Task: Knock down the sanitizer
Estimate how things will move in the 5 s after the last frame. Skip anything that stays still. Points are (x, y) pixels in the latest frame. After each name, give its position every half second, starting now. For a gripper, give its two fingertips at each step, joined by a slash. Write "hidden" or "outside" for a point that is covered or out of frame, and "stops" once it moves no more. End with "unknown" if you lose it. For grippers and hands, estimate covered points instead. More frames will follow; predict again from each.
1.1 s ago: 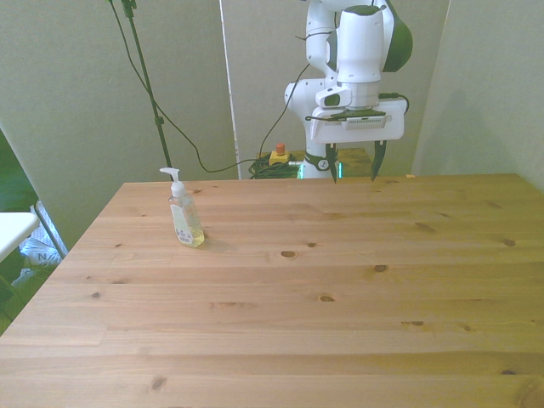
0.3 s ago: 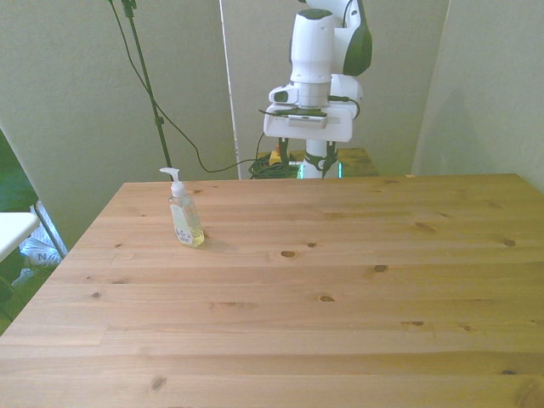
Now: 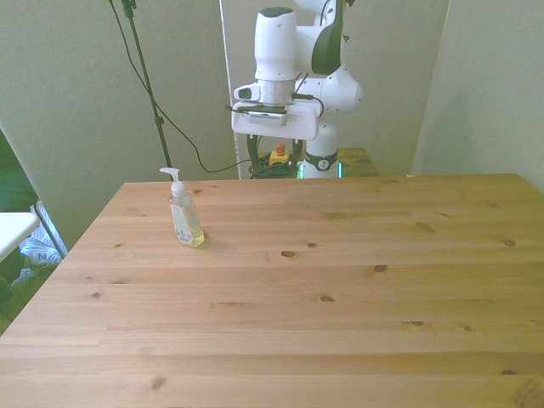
clear sanitizer pump bottle: (184, 214) (184, 214) (184, 214) (184, 214) (175, 233) (165, 253) (156, 272) stops
gripper: (257, 169)/(287, 173) (221, 173)/(250, 179) (207, 184)/(224, 188) (205, 190)/(211, 191) (194, 197)/(194, 197) (181, 216)/(181, 216) (173, 217)/(173, 217) (174, 215)/(174, 215) (174, 215)/(174, 215) (176, 216)/(176, 216) (190, 199)/(216, 203)

